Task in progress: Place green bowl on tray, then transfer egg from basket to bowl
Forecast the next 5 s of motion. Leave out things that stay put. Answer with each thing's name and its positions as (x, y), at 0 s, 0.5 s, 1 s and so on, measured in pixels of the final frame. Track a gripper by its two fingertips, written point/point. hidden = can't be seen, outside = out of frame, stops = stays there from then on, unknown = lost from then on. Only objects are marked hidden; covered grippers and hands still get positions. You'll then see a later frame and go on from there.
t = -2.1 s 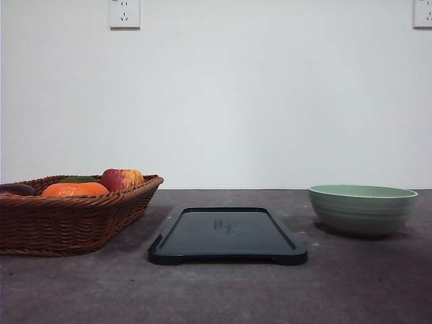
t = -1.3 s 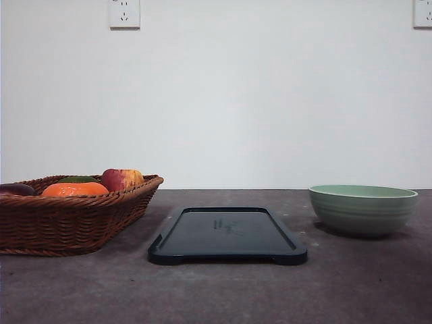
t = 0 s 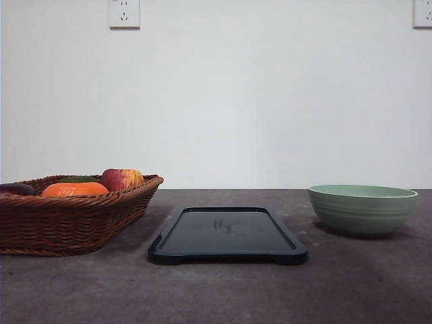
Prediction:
green bowl: (363, 210) (363, 210) (363, 210) (363, 210) (363, 210) (363, 210) (363, 210) (361, 195) (356, 168) (276, 173) (229, 193)
robot's right gripper: outside outside (429, 73)/outside (427, 77)/outside (408, 115)/outside (395, 177)/(419, 182) (403, 196)/(416, 198) (411, 204)/(411, 204) (407, 162)/(407, 162) (295, 148)/(295, 148) (255, 193)/(255, 193)

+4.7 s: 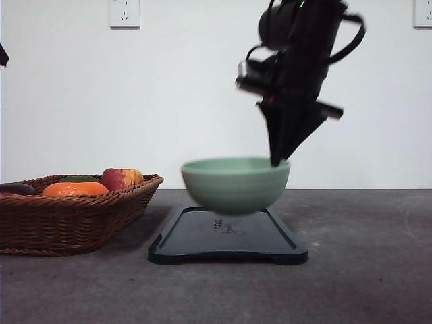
green bowl: (236, 185) (225, 198) (217, 207) stops
robot's left gripper: outside outside outside outside outside outside/(26, 119) (65, 159)/(88, 157) (65, 217)/(92, 215) (68, 217)/(94, 215) (74, 216)/(90, 215) (78, 157)/(93, 154)
robot's right gripper: (270, 173)/(270, 173) (252, 192)/(252, 192) (240, 183)/(260, 186) (265, 150)/(285, 153) (332, 139)/(354, 141) (368, 148)/(391, 150) (368, 148)/(391, 151) stops

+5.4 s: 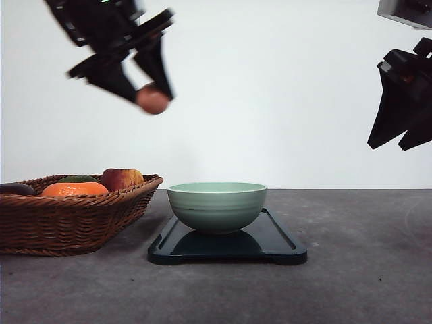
brown egg: (153, 99) (218, 148) (218, 181) (217, 200) hidden hidden hidden hidden hidden hidden hidden
robot's left gripper: (158, 107)/(170, 101) (225, 151)/(238, 149) (229, 200)/(243, 200) (226, 217)/(240, 219) (215, 216)/(239, 218) (202, 147)/(225, 145) (142, 105)/(165, 100) (17, 109)/(44, 105) outside outside outside
robot's right gripper: (368, 148)/(391, 150) (365, 145)/(389, 147) (366, 145)/(389, 147) (366, 145)/(389, 147) (365, 145)/(389, 147) (365, 145)/(389, 147) (362, 144)/(385, 147) (362, 144)/(385, 147) (368, 142)/(371, 143) (366, 139)/(368, 139) (366, 139)/(368, 139)

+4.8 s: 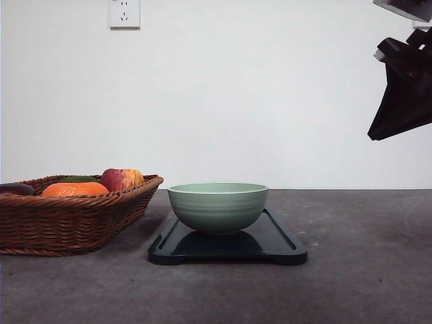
robot's right gripper: (366, 139)/(368, 139) (366, 139)/(368, 139) (365, 138)/(367, 138) (369, 131)/(371, 132) outside outside stops

